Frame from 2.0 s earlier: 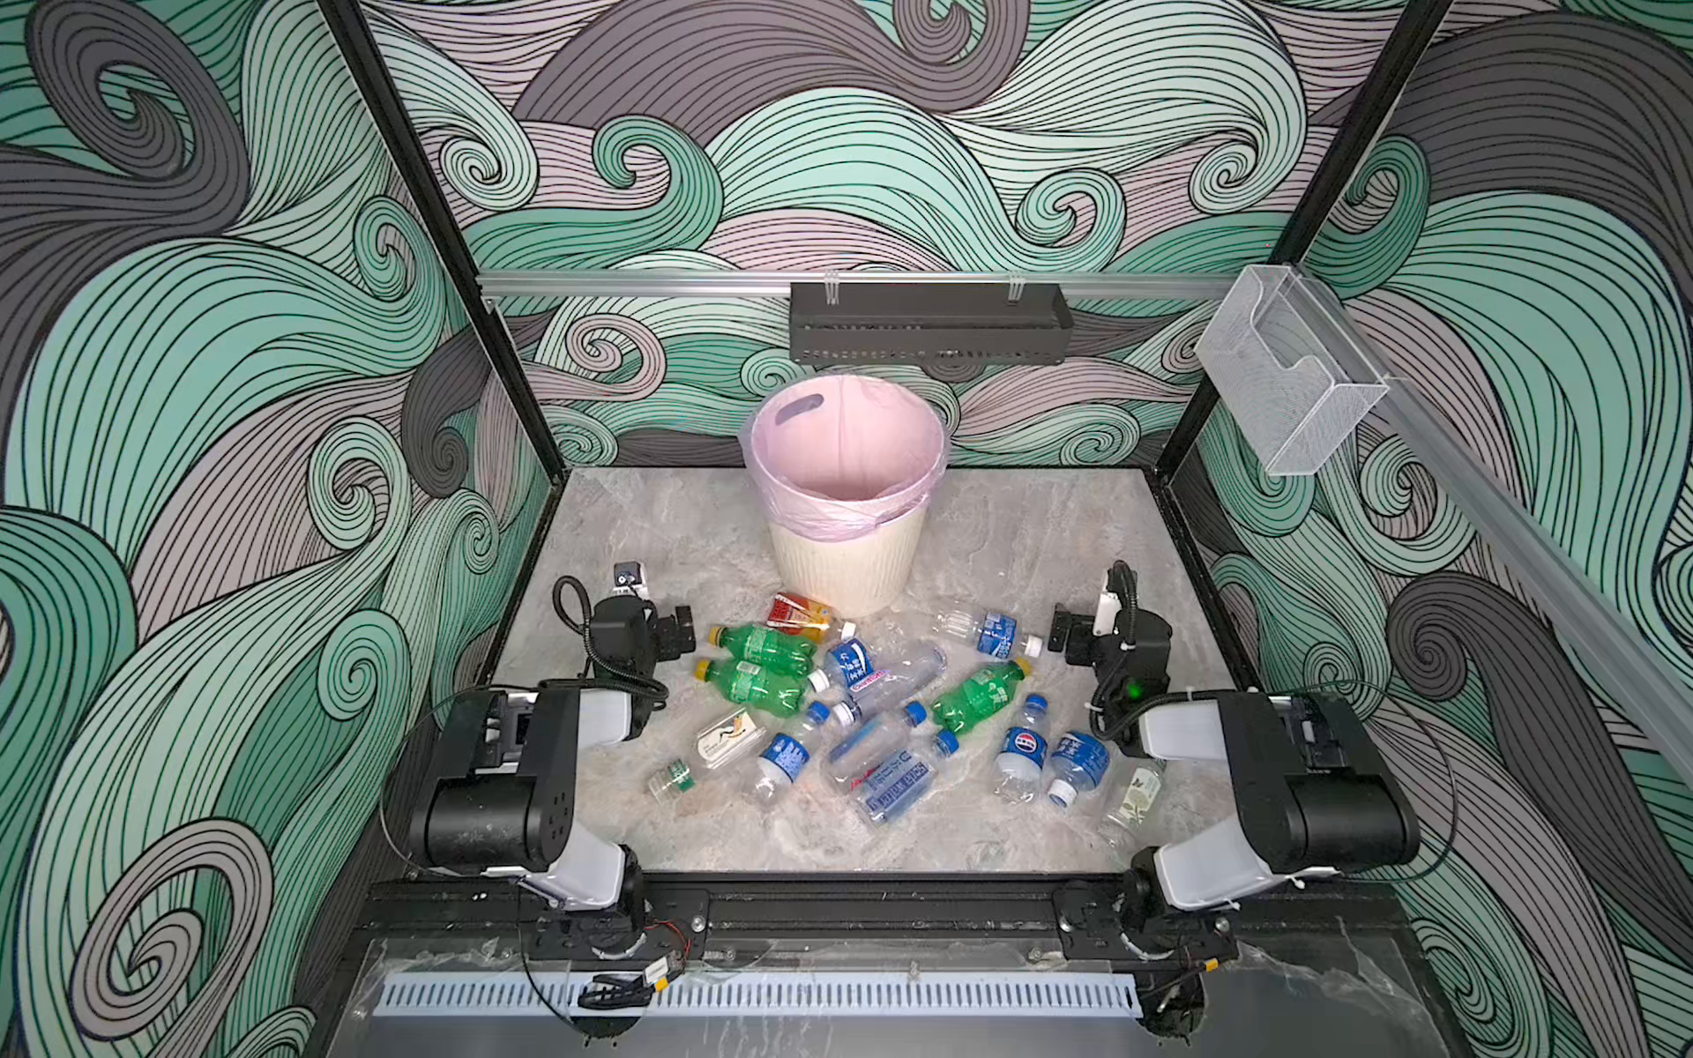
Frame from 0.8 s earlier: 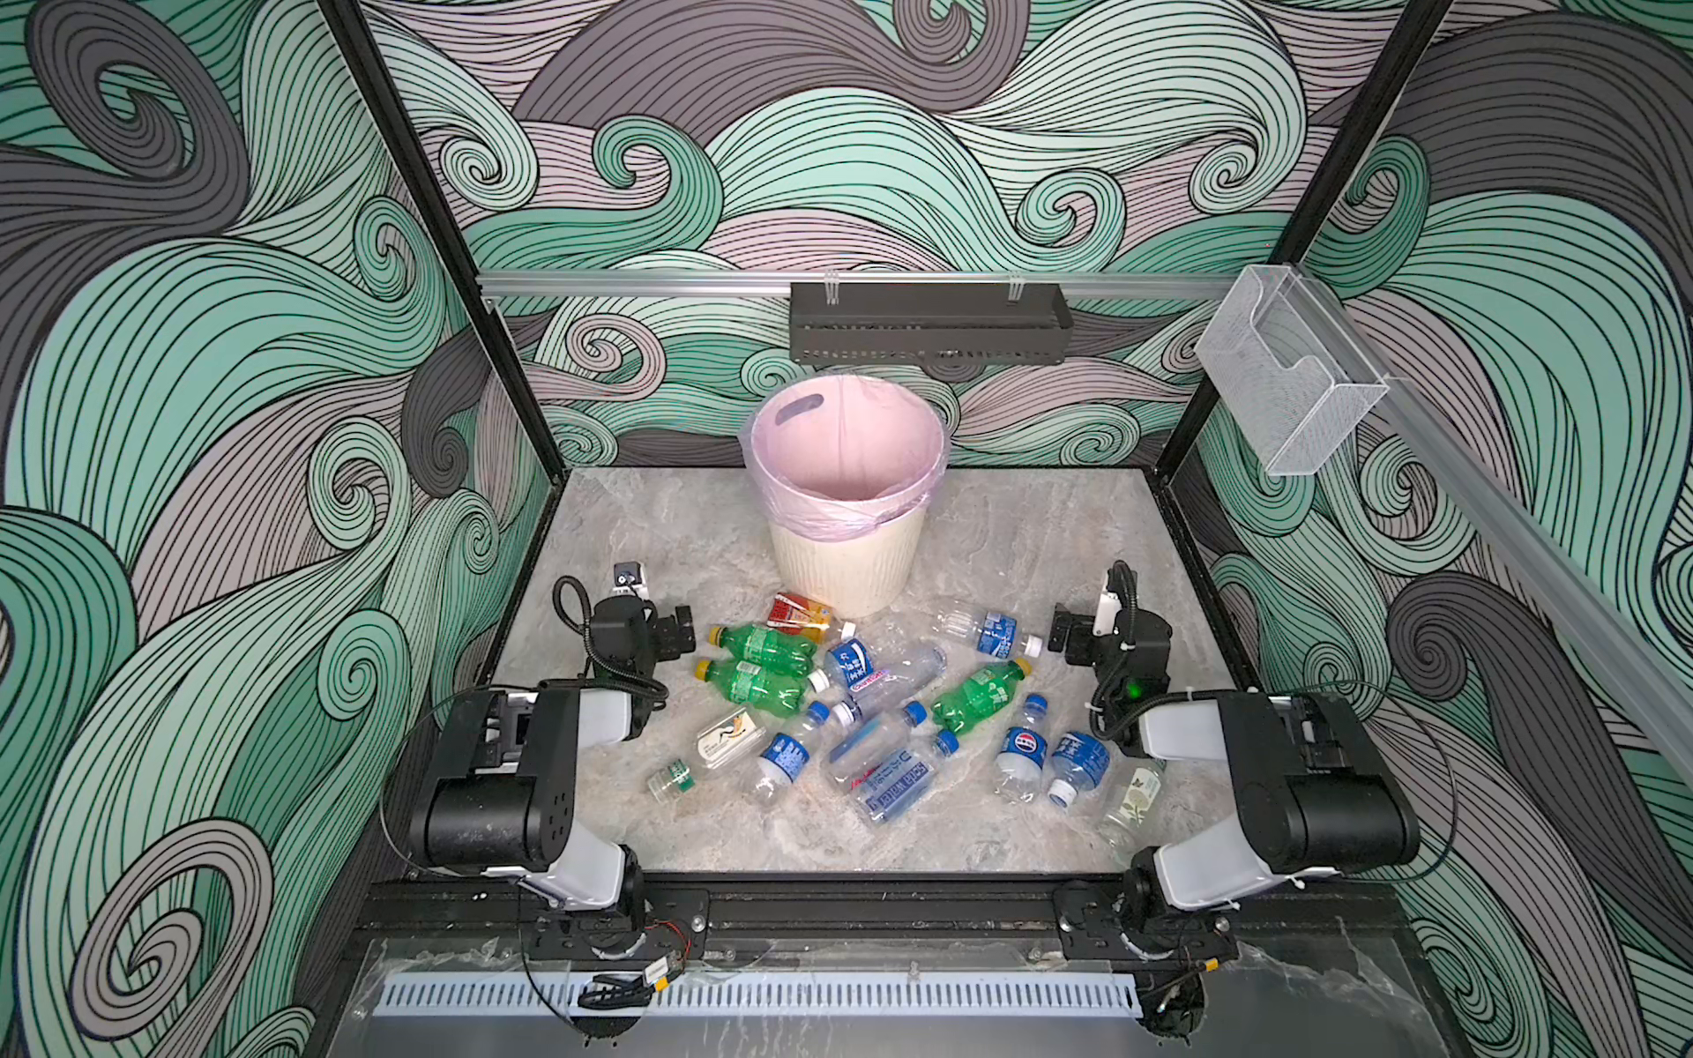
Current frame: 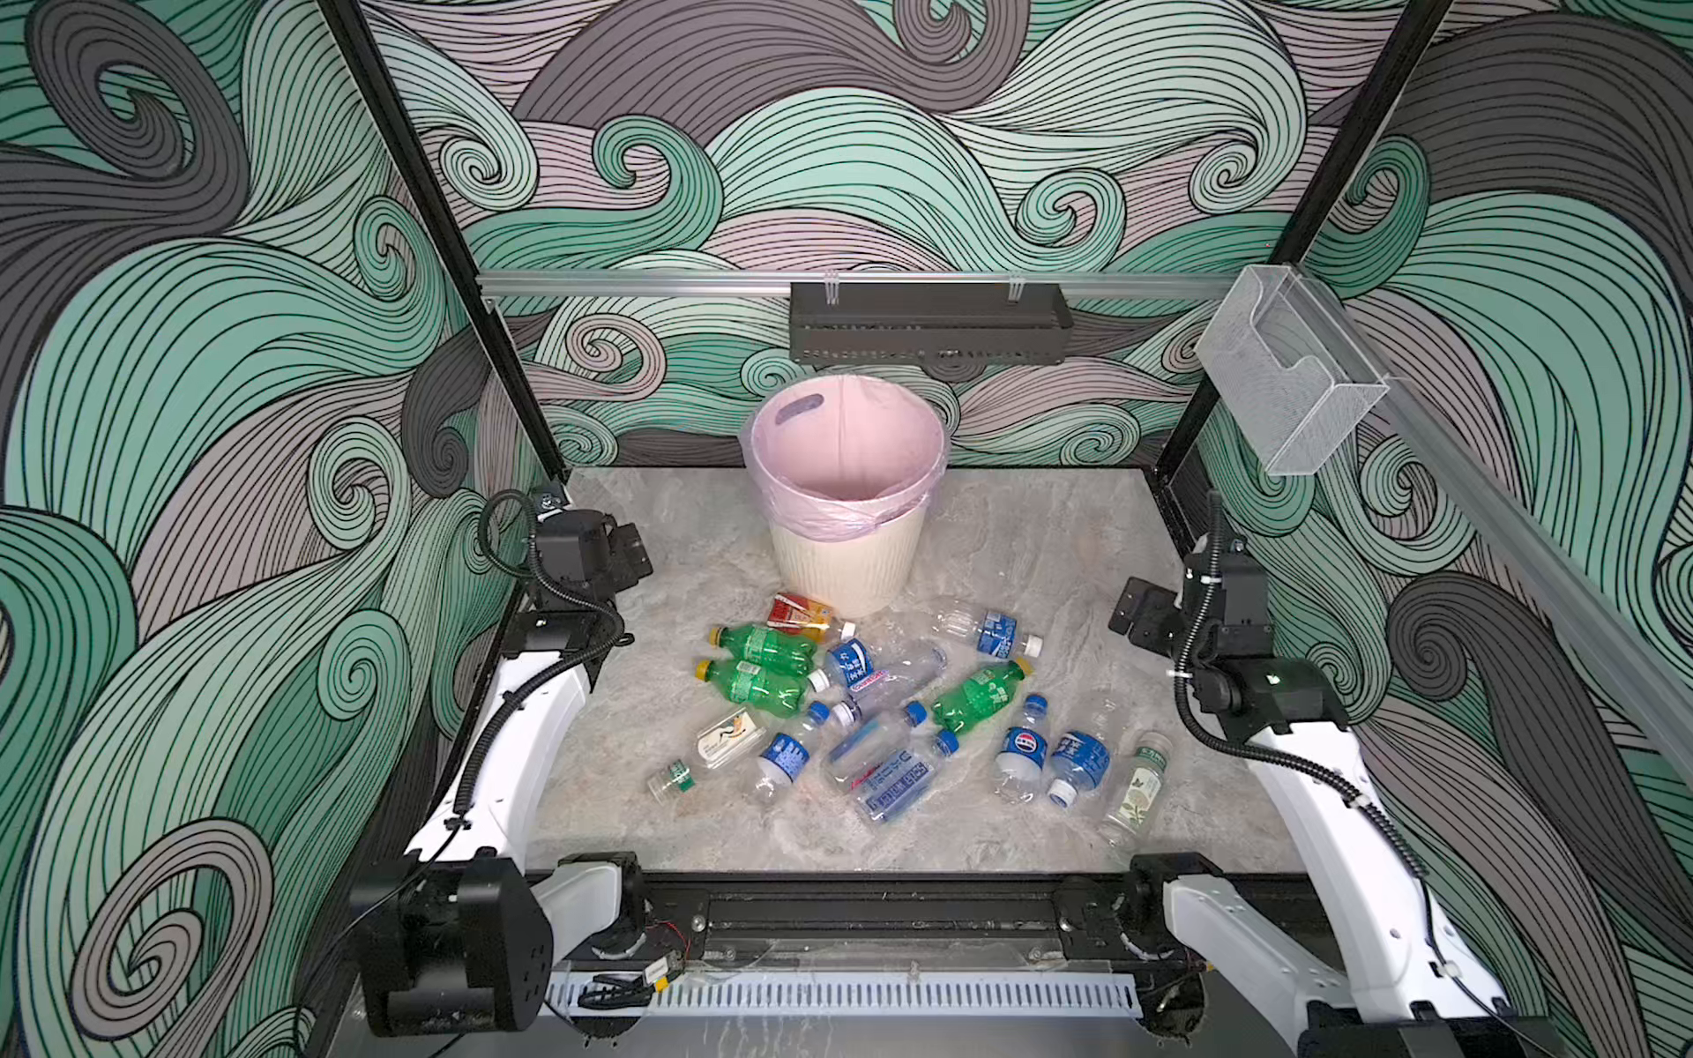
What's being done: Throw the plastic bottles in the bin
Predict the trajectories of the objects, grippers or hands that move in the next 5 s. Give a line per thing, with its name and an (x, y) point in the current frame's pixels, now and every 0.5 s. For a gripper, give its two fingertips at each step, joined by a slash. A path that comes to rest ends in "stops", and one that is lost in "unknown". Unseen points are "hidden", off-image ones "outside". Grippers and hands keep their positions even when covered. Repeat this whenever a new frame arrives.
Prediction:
clear bottle with pale green label: (1138, 788) (1138, 788) (1138, 788) (1137, 776) (1125, 755) (1108, 746) (1108, 743) (1124, 672) (1019, 571) (862, 426) hidden
robot's left gripper: (551, 562)/(622, 535) (561, 584)/(637, 567) (564, 594)/(641, 582) (566, 594)/(643, 582) (573, 598)/(649, 584) (573, 599)/(648, 584) (573, 599)/(649, 584) (577, 609)/(651, 594) (586, 620)/(659, 605) (600, 623)/(672, 609) (634, 627)/(703, 634)
robot's right gripper: (1127, 593)/(1203, 621) (1129, 707)/(1192, 741) (1116, 755)/(1163, 792) (1111, 761)/(1148, 792) (1101, 734)/(1149, 768) (1089, 733)/(1142, 765) (1097, 741)/(1135, 761) (1096, 661)/(1133, 678) (1005, 595)/(1036, 596) (876, 371)/(922, 371) (929, 502)/(983, 492)

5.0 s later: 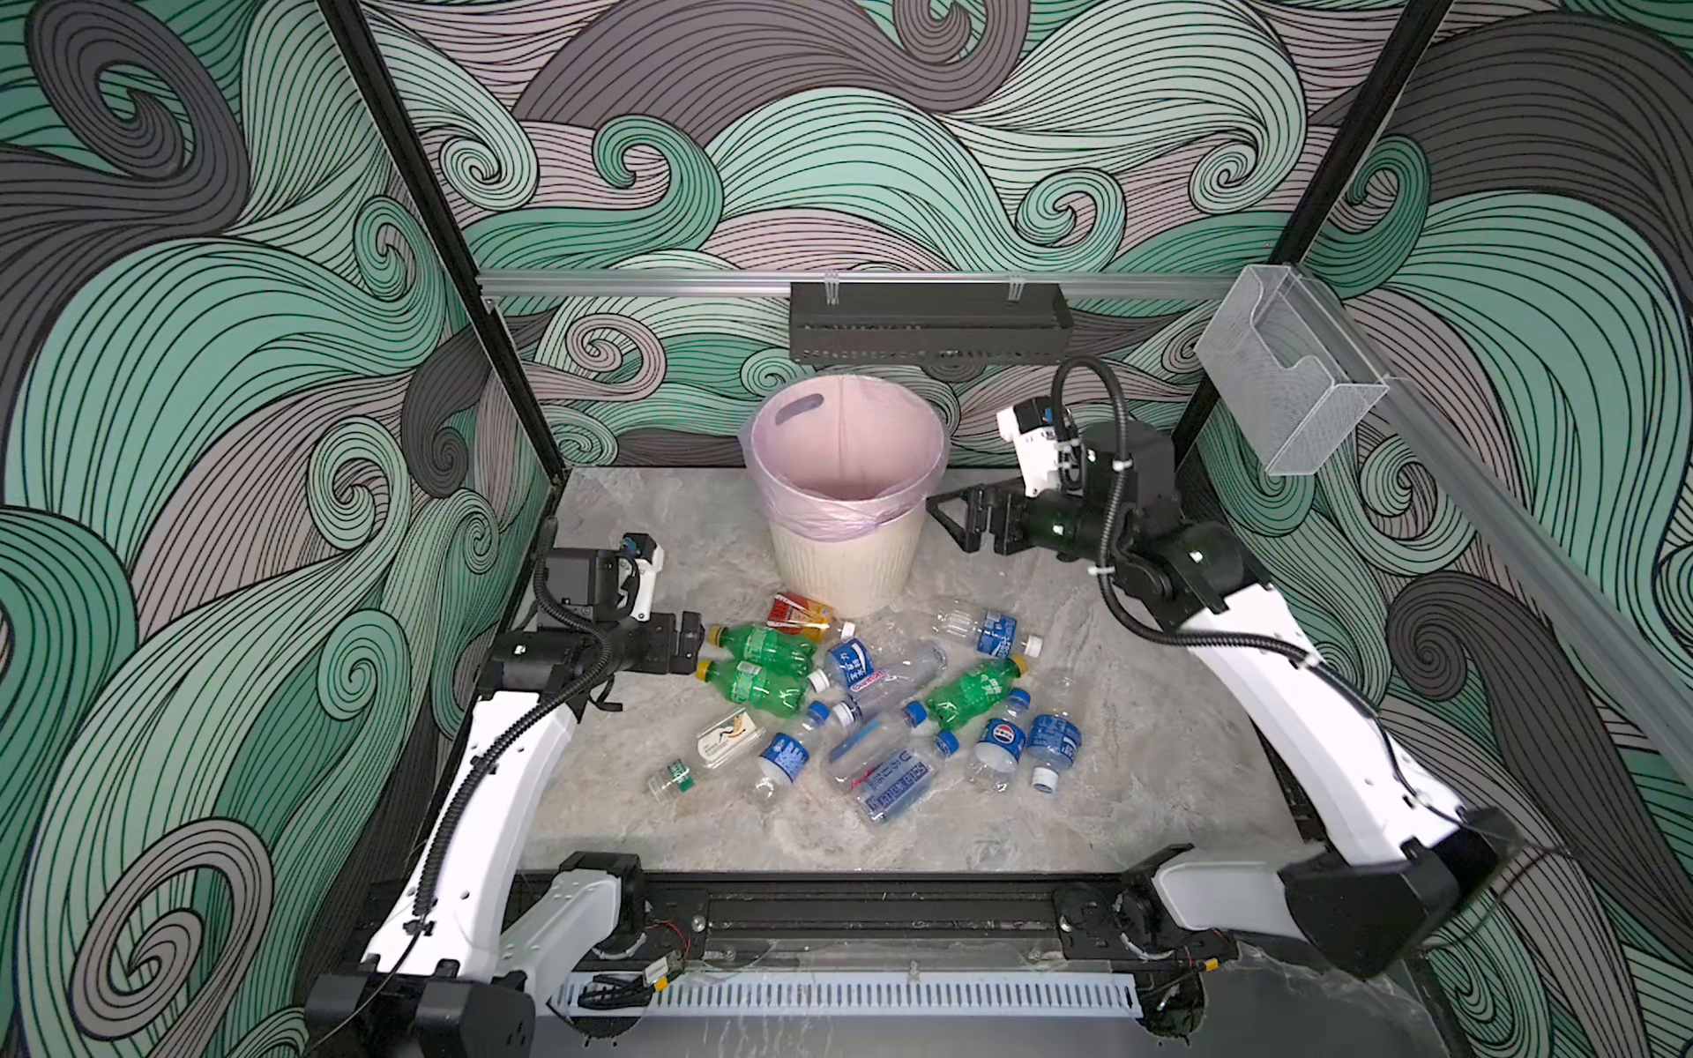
clear bottle with cream label: (712, 749) (712, 749) (712, 750) (713, 752) (714, 754) (714, 764) (714, 762) (706, 727) (704, 630) (797, 476) hidden
robot's left gripper: (634, 627)/(703, 634) (698, 660)/(751, 698) (698, 696)/(744, 741) (715, 701)/(753, 740) (729, 705)/(760, 736) (728, 715)/(762, 749) (729, 724)/(755, 752) (719, 690)/(746, 717) (688, 622)/(724, 642) (734, 284)/(819, 306) (692, 440)/(772, 461)
robot's right gripper: (929, 503)/(983, 492) (977, 605)/(1037, 594) (985, 600)/(1046, 592) (987, 605)/(1049, 598) (999, 608)/(1061, 603) (1000, 607)/(1062, 602) (1003, 607)/(1065, 602) (1004, 610)/(1066, 605) (1003, 619)/(1067, 615) (1003, 629)/(1068, 629) (1033, 661)/(1102, 669)

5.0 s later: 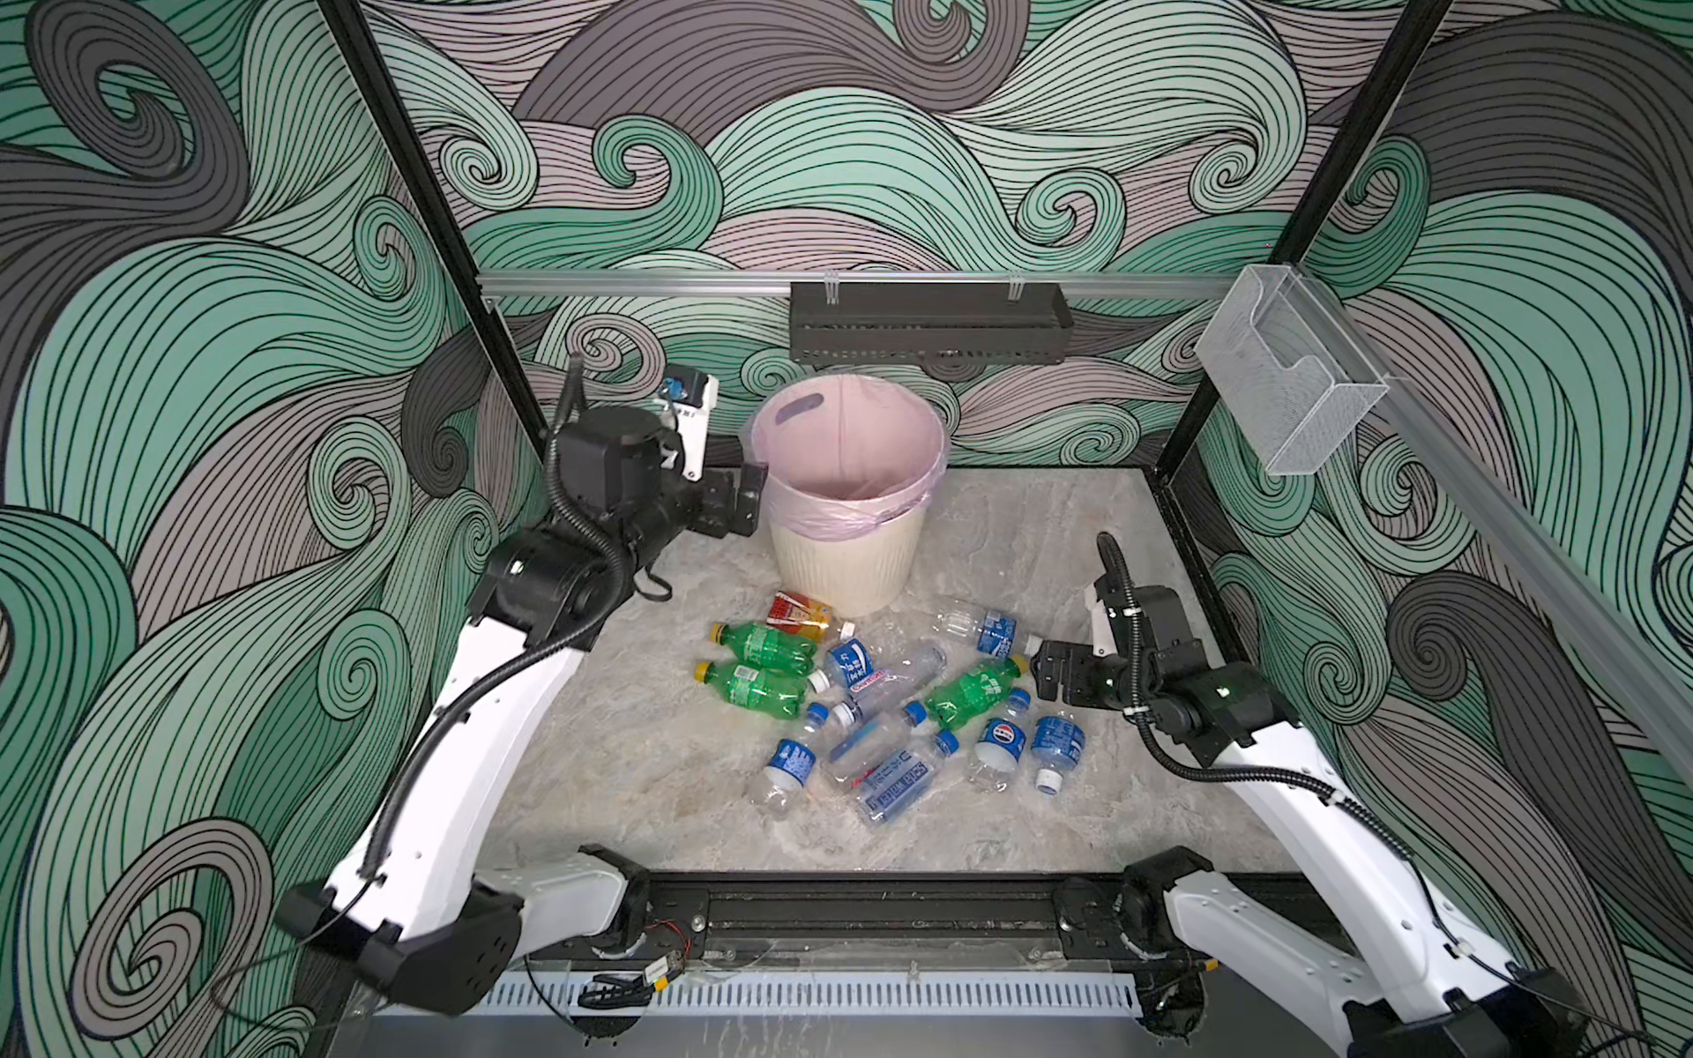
blue-label bottle with white cap: (1061, 735) (1061, 735) (1061, 735) (1063, 729) (1055, 673) (973, 532) hidden hidden hidden hidden hidden
robot's left gripper: (683, 446)/(765, 467) (669, 589)/(743, 608) (668, 614)/(741, 633) (671, 627)/(742, 646) (673, 627)/(743, 646) (673, 634)/(743, 650) (695, 649)/(762, 663) (712, 672)/(775, 687) (745, 722)/(805, 738) (766, 755)/(813, 771) (777, 766)/(809, 776)
robot's right gripper: (1034, 664)/(1103, 673) (1045, 720)/(1111, 740) (1040, 723)/(1098, 745) (1042, 722)/(1081, 737) (1038, 671)/(1073, 680) (952, 529)/(982, 530) (875, 418)/(919, 429) (939, 524)/(993, 524) (980, 605)/(1042, 608) (997, 622)/(1060, 627) (1004, 634)/(1068, 641)

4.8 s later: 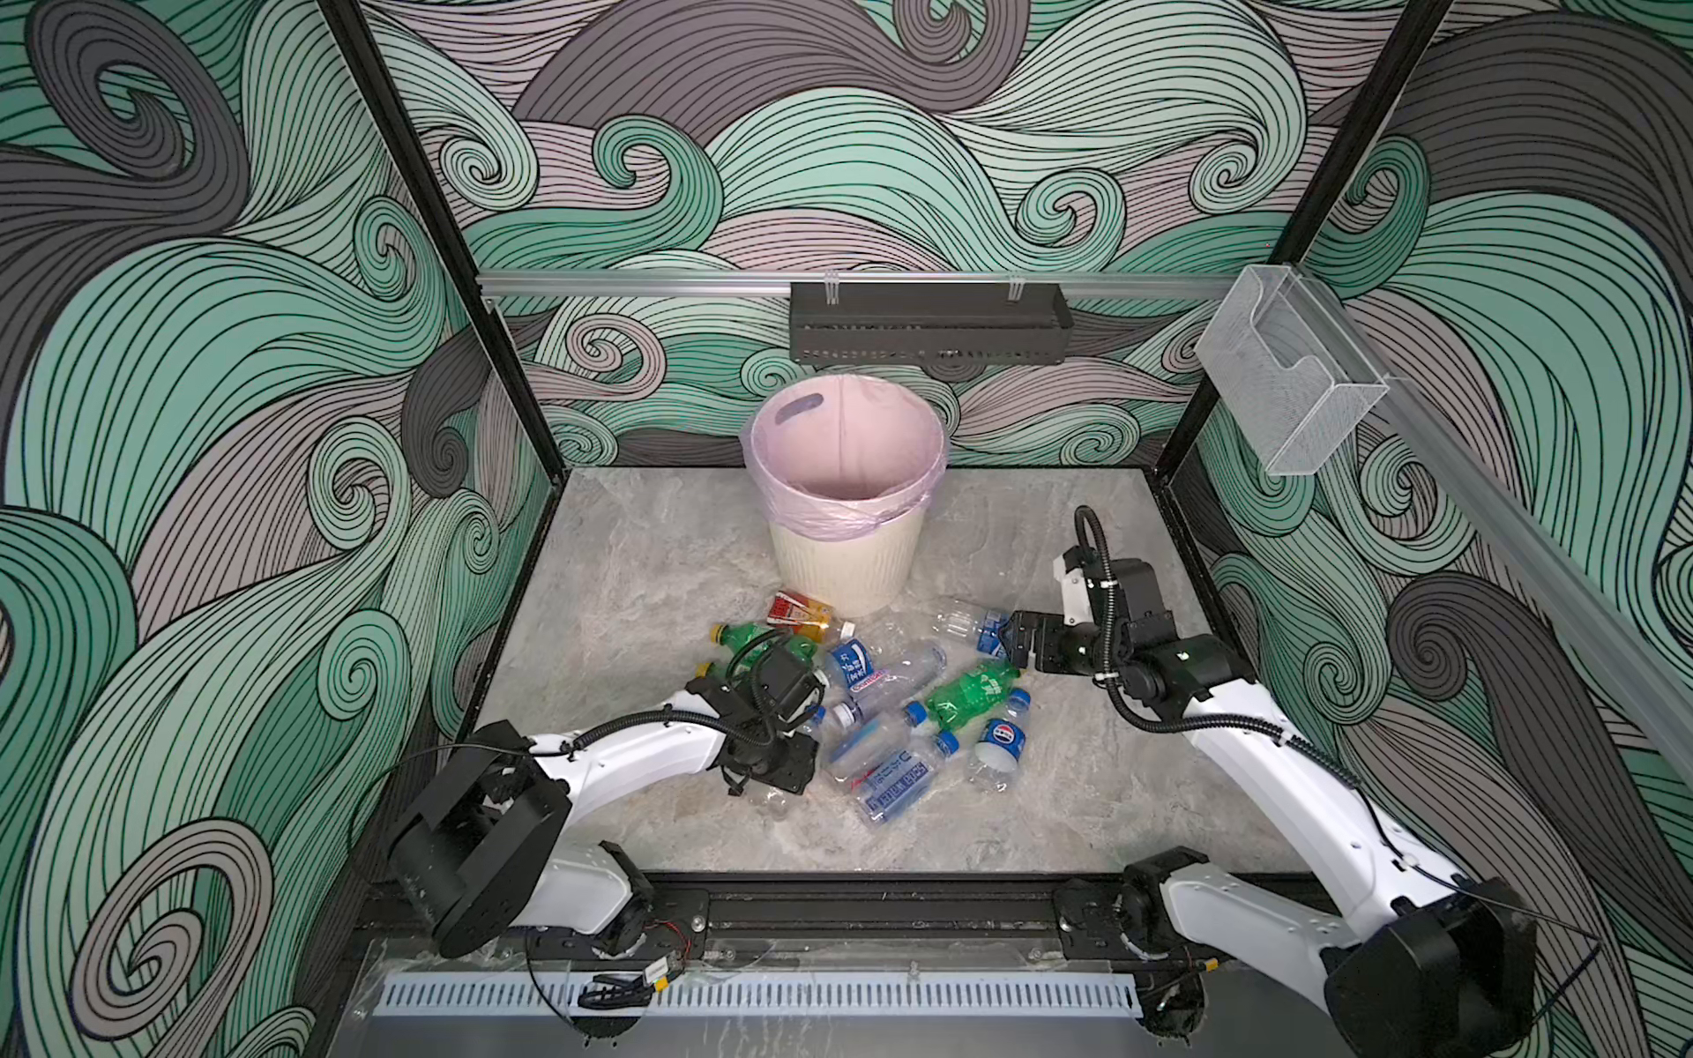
Pepsi bottle with blue cap: (1000, 743) (1000, 743) (1000, 743) (1000, 743) (1000, 743) (1000, 743) (1001, 744) (1005, 747) (1019, 745) (1009, 710) (981, 647)
blue-label bottle with blue cap: (788, 762) (779, 743) (779, 689) (810, 527) (820, 497) hidden hidden hidden hidden hidden hidden
robot's left gripper: (773, 765)/(810, 778) (774, 763)/(805, 774) (759, 716)/(790, 728) (786, 473)/(827, 487) (756, 459)/(825, 477) (676, 571)/(751, 588) (662, 630)/(735, 641) (662, 634)/(735, 643) stops
robot's right gripper: (1001, 633)/(1065, 639) (1005, 633)/(1069, 640) (1001, 645)/(1065, 654) (997, 645)/(1059, 656) (996, 660)/(1056, 672) (987, 691)/(1047, 701) (983, 730)/(1040, 745) (983, 746)/(1029, 761) (1000, 751)/(1032, 759) (994, 714)/(1023, 718) (965, 676)/(992, 678)

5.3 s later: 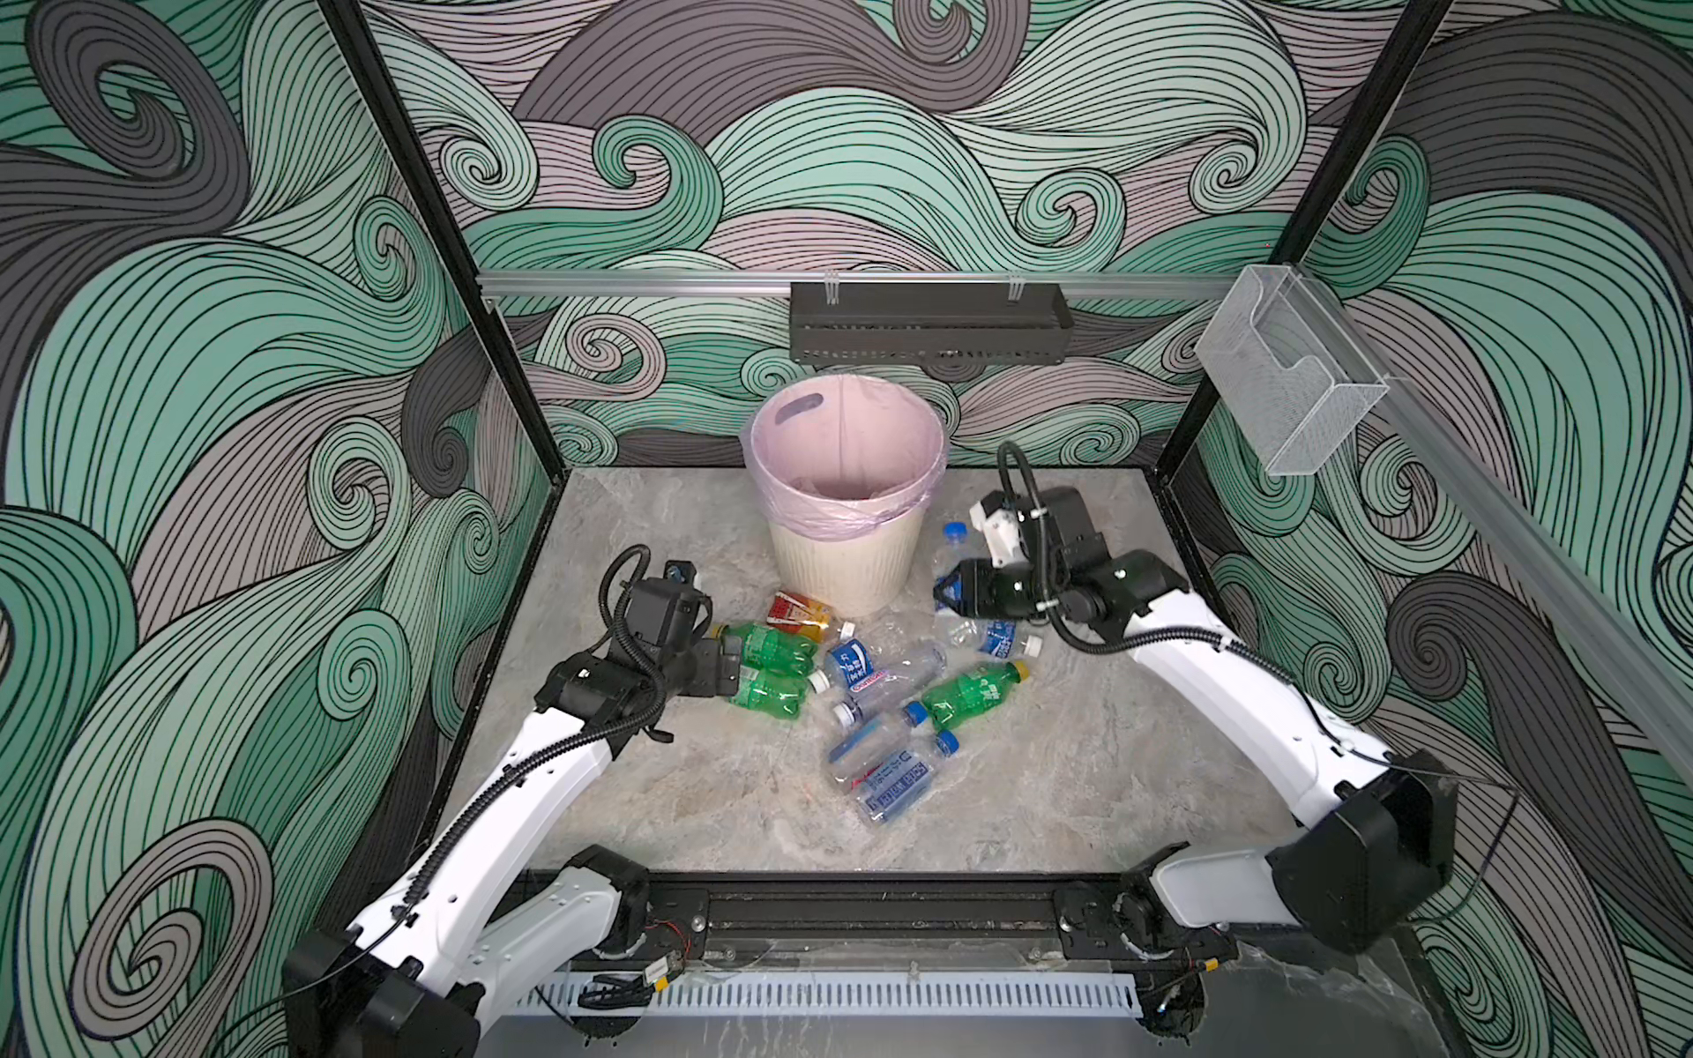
Pepsi bottle with blue cap: (955, 587) (852, 452) hidden hidden hidden hidden hidden hidden hidden hidden hidden
green bottle with yellow cap: (754, 685) (754, 685) (754, 685) (754, 685) (754, 686) (750, 699) (741, 712) (730, 714) (727, 675) (766, 563) (831, 489)
robot's left gripper: (660, 649)/(732, 653) (653, 660)/(727, 657) (659, 674)/(730, 665) (677, 692)/(739, 663) (703, 716)/(752, 674) (716, 719)/(759, 676) (720, 727)/(751, 696) (705, 717)/(741, 695) (693, 686)/(732, 675) (745, 477)/(786, 468) (743, 449)/(806, 434)
robot's right gripper: (936, 593)/(961, 595) (850, 366)/(891, 374) (915, 485)/(967, 477) (964, 616)/(1024, 603) (978, 644)/(1039, 631) (976, 648)/(1037, 636) (976, 650)/(1036, 638) (979, 654)/(1041, 643) (984, 662)/(1048, 653) (984, 660)/(1050, 653) (971, 645)/(1035, 634)

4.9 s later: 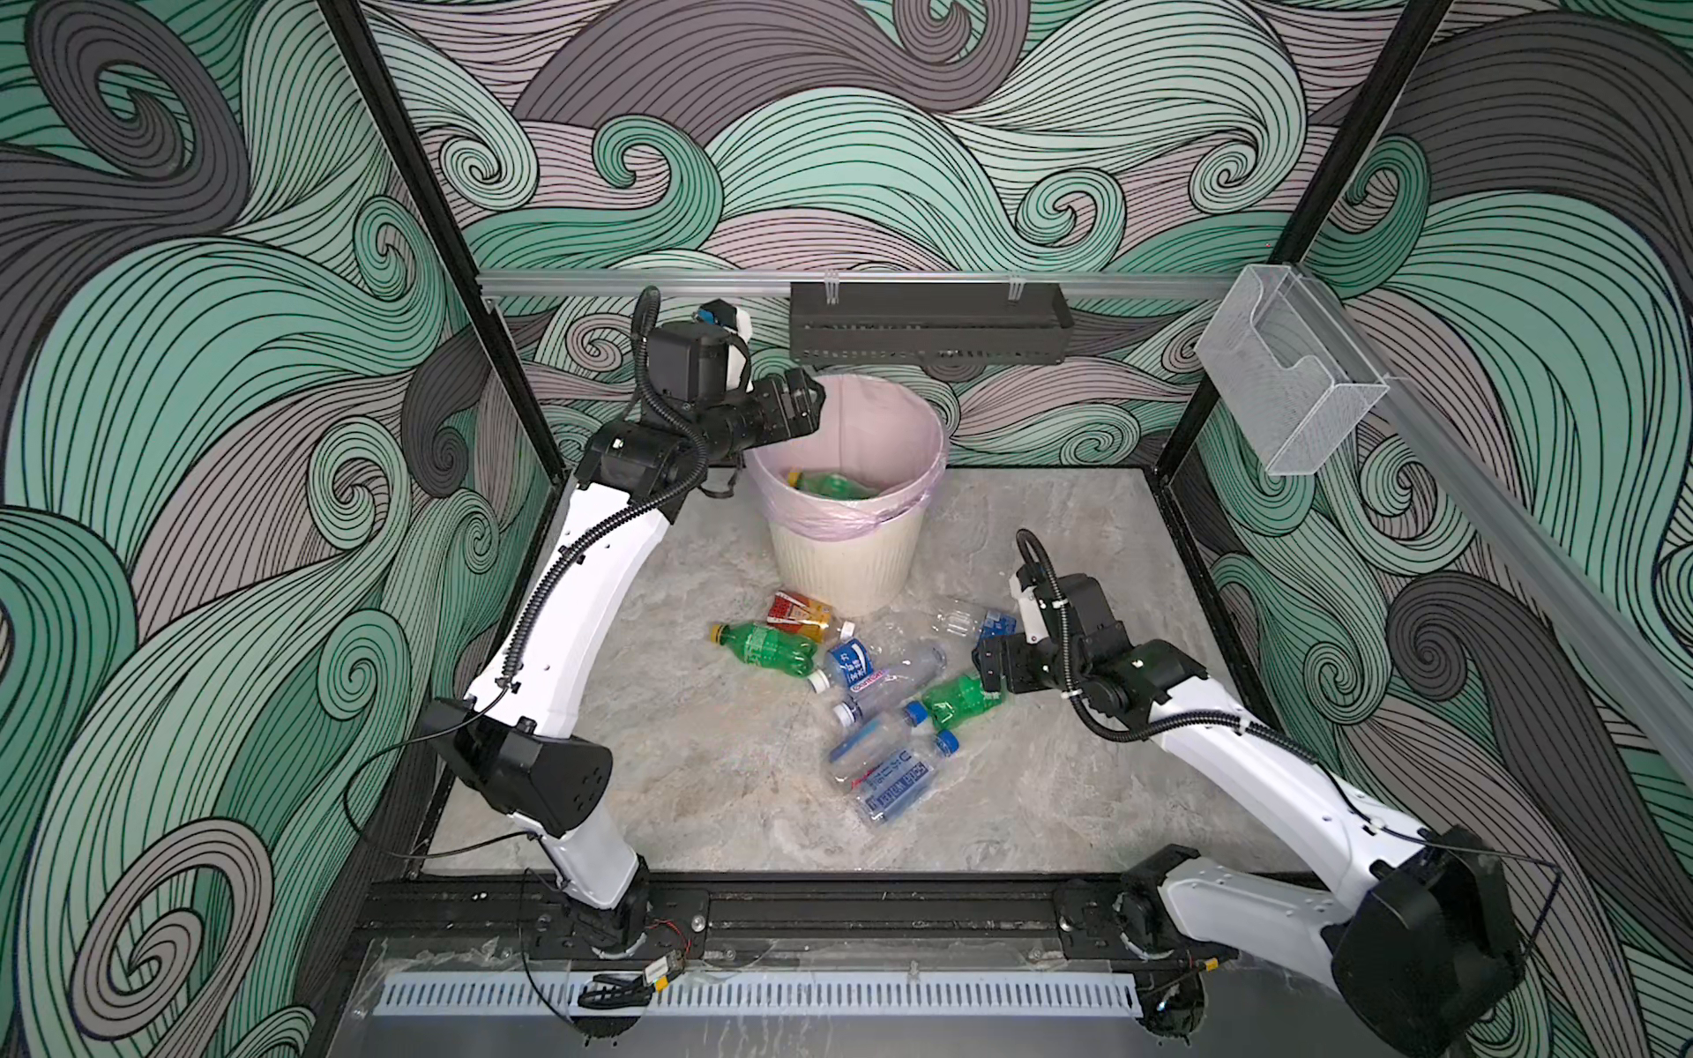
blue-label bottle with white cap: (984, 630) (985, 631) (986, 634) (993, 634) (1009, 630) (1026, 628) (1024, 620) (971, 522) (884, 426) (835, 489) (833, 486)
robot's left gripper: (762, 406)/(822, 390) (660, 548)/(731, 534) (640, 632)/(710, 615) (644, 642)/(714, 625) (650, 646)/(718, 627) (647, 657)/(715, 637) (647, 666)/(715, 647) (652, 660)/(719, 641) (661, 666)/(725, 644) (687, 672)/(744, 642) (723, 670)/(769, 632)
robot's right gripper: (975, 656)/(1039, 648) (961, 619)/(1015, 599) (954, 630)/(1001, 608) (970, 634)/(1013, 619) (988, 629)/(1024, 622) (1006, 625)/(1041, 619) (1000, 628)/(1034, 627) (968, 529)/(996, 526) (880, 373)/(924, 371) (955, 499)/(1010, 480) (980, 594)/(1039, 582)

